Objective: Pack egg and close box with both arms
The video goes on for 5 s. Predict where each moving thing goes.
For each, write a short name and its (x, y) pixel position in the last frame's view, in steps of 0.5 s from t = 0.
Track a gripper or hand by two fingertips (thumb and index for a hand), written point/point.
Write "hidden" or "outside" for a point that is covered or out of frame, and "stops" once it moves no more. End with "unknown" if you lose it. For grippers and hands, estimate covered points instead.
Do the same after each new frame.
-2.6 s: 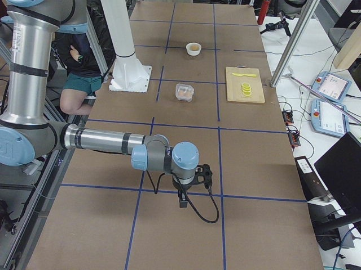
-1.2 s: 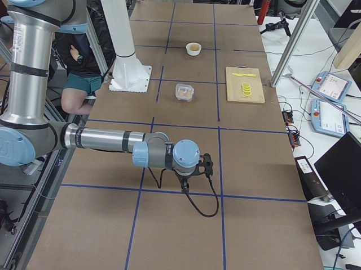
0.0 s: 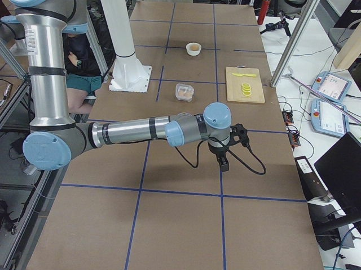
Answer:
hand on the left: outside outside outside outside outside outside outside outside (87, 92)/(85, 96) (86, 82)/(86, 86) (85, 69)/(89, 74)
hand on the right: (71, 52)/(68, 56) (71, 50)/(69, 54) (72, 49)/(69, 53) (72, 50)/(69, 54) (71, 50)/(69, 54) (71, 50)/(69, 54) (71, 51)/(69, 55) outside outside outside (78, 79)/(81, 86)
robot's left gripper: outside (212, 8)/(206, 11) (205, 23)/(202, 26) (200, 33)/(199, 35) (198, 40)/(197, 43) (196, 43)/(195, 47) (194, 44)/(193, 48) stops
robot's right gripper: (216, 150)/(223, 168) (215, 149)/(221, 166) (211, 152)/(217, 169) (210, 153)/(216, 171) stops

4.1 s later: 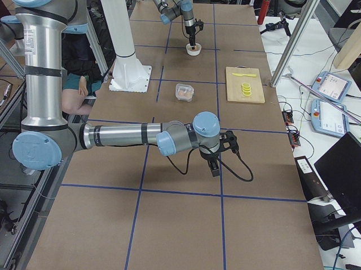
brown egg: (194, 48) (194, 48) (194, 48) (194, 48) (195, 48) (196, 47) (198, 45) (199, 47) (199, 54) (197, 61) (192, 69)
hand on the left: (87, 92)/(85, 96) (86, 79)/(87, 84) (85, 67)/(89, 72) (85, 65)/(90, 70) (85, 65)/(90, 70) (85, 65)/(90, 70) (86, 66)/(90, 71) (87, 67)/(90, 71) (87, 68)/(90, 73) (87, 70)/(90, 74) (87, 72)/(91, 77)
robot's left gripper: (194, 45)/(193, 49) (194, 45)/(193, 49) (195, 45)/(195, 48) (196, 45)/(195, 48) (196, 45)/(195, 48) (196, 43)/(196, 46) (198, 41)/(197, 44) (204, 44)/(202, 46) (203, 52)/(201, 54) (195, 63)/(191, 64) (189, 71)/(184, 72)

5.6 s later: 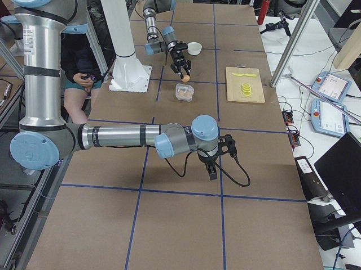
brown egg: (186, 78) (185, 81) (185, 85) (186, 88) stops
hand on the left: (86, 75)/(91, 79) (84, 89)/(86, 94) (81, 102)/(81, 108) (83, 104)/(82, 110) (84, 104)/(84, 111) (83, 99)/(85, 106) (84, 98)/(86, 105) (86, 98)/(88, 105) (86, 95)/(89, 102) (86, 90)/(88, 96) (86, 93)/(88, 99)
hand on the right: (85, 86)/(87, 92) (84, 95)/(85, 101) (84, 103)/(83, 109) (85, 104)/(84, 110) (85, 104)/(84, 110) (83, 99)/(82, 103) (84, 100)/(83, 104) (86, 102)/(86, 108) (87, 102)/(85, 109) (85, 99)/(80, 107) (86, 98)/(82, 106)
robot's left gripper: (189, 77)/(183, 78) (188, 81)/(182, 83) (187, 83)/(181, 85) (186, 84)/(180, 86) (188, 81)/(176, 85) (187, 79)/(174, 81) (189, 70)/(178, 73) (206, 48)/(198, 54) (217, 26)/(212, 33) (215, 15)/(213, 22) outside/(209, 6)
robot's right gripper: (207, 158)/(212, 176) (207, 158)/(212, 177) (206, 160)/(211, 178) (206, 160)/(211, 179) (206, 161)/(210, 179) (205, 161)/(210, 180) (204, 162)/(208, 181) (202, 166)/(205, 185) (198, 170)/(201, 190) (196, 171)/(199, 191) (195, 171)/(198, 191)

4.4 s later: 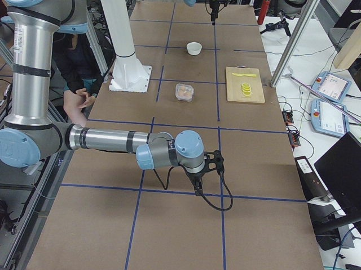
hand on the left: (86, 89)/(89, 95) (86, 92)/(88, 98) (86, 95)/(87, 101) (86, 97)/(87, 103) (86, 102)/(88, 107) outside outside outside (85, 103)/(84, 109) (84, 101)/(83, 107) (83, 100)/(83, 106)
hand on the right: (85, 100)/(79, 107) (86, 99)/(81, 106) (87, 97)/(83, 105) (87, 97)/(85, 105) (88, 102)/(88, 109) outside outside outside (86, 104)/(86, 110) (85, 102)/(83, 107) (84, 101)/(82, 106)
robot's left gripper: (216, 18)/(213, 24) (212, 3)/(211, 10) outside outside stops
robot's right gripper: (197, 171)/(200, 191) (195, 172)/(198, 191) (197, 170)/(200, 190) (203, 161)/(207, 180) (200, 141)/(203, 157) (191, 126)/(192, 141) (185, 106)/(185, 119) (184, 85)/(182, 97) (188, 77)/(186, 88) (192, 82)/(189, 92) (199, 101)/(199, 113)

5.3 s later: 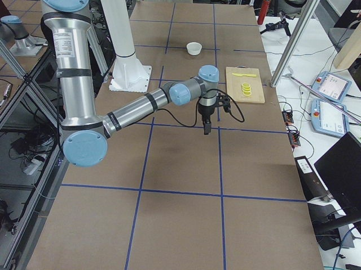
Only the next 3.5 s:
robot's right gripper: (203, 122)/(206, 135) (197, 157)/(200, 174) (187, 171)/(187, 190) stops

